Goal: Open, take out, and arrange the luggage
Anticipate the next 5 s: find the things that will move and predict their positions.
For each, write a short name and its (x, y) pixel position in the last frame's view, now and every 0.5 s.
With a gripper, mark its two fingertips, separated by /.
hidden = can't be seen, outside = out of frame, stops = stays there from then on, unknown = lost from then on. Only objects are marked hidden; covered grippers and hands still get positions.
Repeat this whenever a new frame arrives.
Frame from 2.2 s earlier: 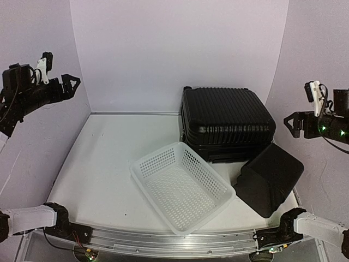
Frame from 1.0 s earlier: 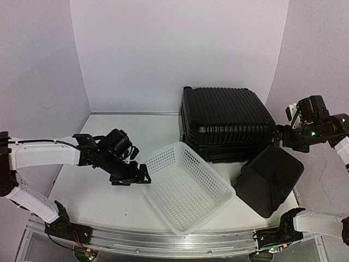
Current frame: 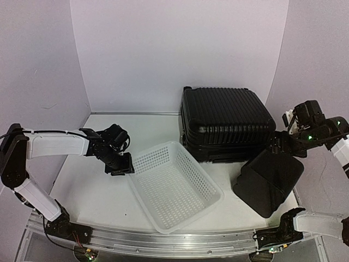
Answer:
white perforated plastic basket: (173, 186) (148, 175) (136, 163) (135, 158) (135, 158) (134, 144) (134, 132) stops
black organizer with pink drawers: (268, 180) (268, 180) (268, 180) (268, 180) (268, 180) (268, 180) (268, 180) (263, 182) (249, 186) (231, 185) (202, 175)
robot's left gripper: (125, 173)/(133, 172) (106, 158)/(111, 156) (95, 142)/(98, 141) (82, 131)/(92, 127) (96, 160)/(111, 156) (105, 142)/(107, 142) (106, 123)/(115, 120) (111, 120)/(128, 115) (190, 176)/(202, 180) (208, 186)/(222, 185) (174, 160)/(190, 154)
robot's right gripper: (267, 147)/(287, 151) (264, 151)/(285, 154) (262, 156)/(283, 158) (266, 151)/(288, 153) (265, 148)/(286, 151) (271, 147)/(292, 151) (282, 146)/(300, 158) (279, 144)/(294, 159) (261, 154)/(277, 168) (244, 154)/(261, 169) (215, 151)/(233, 165)

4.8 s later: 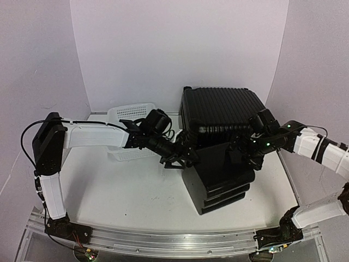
black organizer with pink drawers: (217, 177) (170, 173) (133, 173) (102, 172) stops
robot's left gripper: (186, 167)/(200, 161) (139, 154)/(159, 151) (104, 143)/(125, 141) (77, 128)/(100, 129) (108, 121)/(127, 120) (152, 138)/(171, 142) (150, 141)/(169, 146) (138, 142)/(157, 148) (134, 143)/(153, 149) (153, 149)/(172, 155) (166, 134)/(184, 143)
robot's right gripper: (226, 150)/(244, 164) (173, 159)/(194, 169) (127, 172)/(149, 179) (113, 176)/(133, 178) (217, 149)/(237, 150) (244, 152)/(255, 167) (240, 150)/(245, 166) (234, 151)/(237, 163) (244, 154)/(244, 154) (252, 166)/(256, 170) (238, 153)/(244, 167)

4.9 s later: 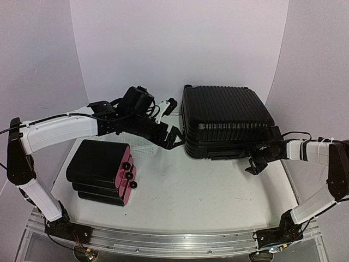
black ribbed suitcase: (226, 123) (226, 123) (226, 123) (226, 122) (232, 125) (234, 132) (230, 137) (226, 140) (225, 140) (227, 139) (229, 138)
robot's left gripper: (166, 134)/(184, 142) (161, 140)/(178, 149) (162, 139)/(179, 148) (156, 132)/(173, 139) (160, 135)/(175, 140) (182, 147)/(191, 154) (188, 148)/(195, 155) (187, 159)/(193, 166) (190, 163)/(194, 170) (192, 162)/(195, 166) (205, 166)/(207, 168)
robot's right gripper: (239, 156)/(246, 169) (239, 150)/(242, 165) (239, 152)/(242, 162) (239, 153)/(240, 156) (248, 159)/(249, 161) (262, 168)/(264, 170) (259, 170)/(261, 171) (260, 171)/(262, 172) (258, 173)/(258, 173) (260, 167)/(268, 173) (256, 152)/(268, 161)

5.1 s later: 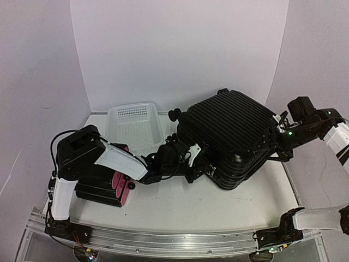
black ribbed suitcase: (229, 138) (229, 138) (229, 137) (229, 136) (230, 136) (232, 137) (234, 138) (236, 139) (233, 135) (233, 134) (238, 134)
robot's left gripper: (207, 166)/(209, 169) (209, 167)/(209, 167) (200, 161)/(200, 161) (175, 137)/(175, 137) (177, 137)/(178, 137) (199, 153)/(199, 153) (188, 145)/(188, 145) (185, 139)/(185, 139) (179, 130)/(179, 130) (182, 133)/(183, 133) (193, 144)/(196, 146)
robot's right gripper: (253, 149)/(265, 158) (228, 138)/(245, 140) (220, 139)/(238, 135) (220, 141)/(239, 136) (229, 147)/(248, 138) (213, 142)/(229, 132) (203, 137)/(213, 126) (207, 135)/(216, 125) (209, 133)/(217, 125) (215, 137)/(229, 127) (220, 139)/(235, 129)

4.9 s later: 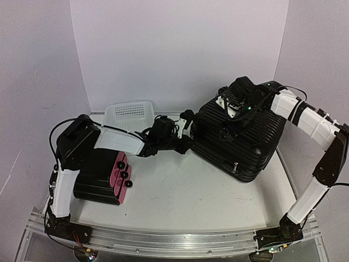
robot's left gripper: (192, 143)/(194, 143) (181, 144)/(187, 147) (181, 137)/(191, 143) (187, 137)/(194, 142) (190, 137)/(193, 140) (190, 138)/(190, 138) (192, 139)/(193, 139) (204, 152)/(204, 152) (198, 150)/(199, 150) (190, 136)/(190, 136) (195, 130)/(195, 130)
robot's right gripper: (220, 139)/(235, 130) (220, 139)/(235, 129) (220, 139)/(235, 129) (220, 139)/(235, 129) (220, 139)/(235, 129) (220, 139)/(235, 129) (211, 129)/(227, 117) (197, 126)/(209, 112) (193, 125)/(200, 117) (196, 124)/(201, 118) (196, 125)/(200, 120)

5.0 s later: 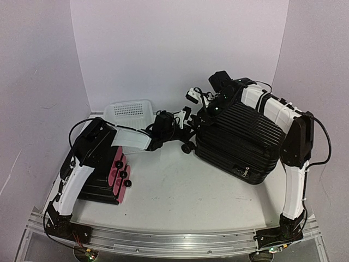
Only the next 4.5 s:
black ribbed suitcase: (241, 136) (241, 136) (241, 136) (230, 130) (219, 128) stops
robot's left gripper: (195, 130)/(195, 130) (174, 129)/(180, 130) (181, 124)/(191, 127) (178, 153)/(188, 158) (168, 157)/(179, 163) (162, 147)/(174, 153) (144, 141)/(155, 147) (135, 139)/(145, 144) (132, 147)/(148, 148) (150, 125)/(168, 116)
robot's right gripper: (196, 125)/(200, 120) (203, 123)/(219, 116) (268, 132)/(289, 135) (263, 131)/(276, 147) (238, 127)/(253, 140) (215, 162)/(236, 163) (203, 160)/(216, 162) (206, 158)/(210, 159) (211, 159)/(211, 159) (215, 163)/(215, 163)

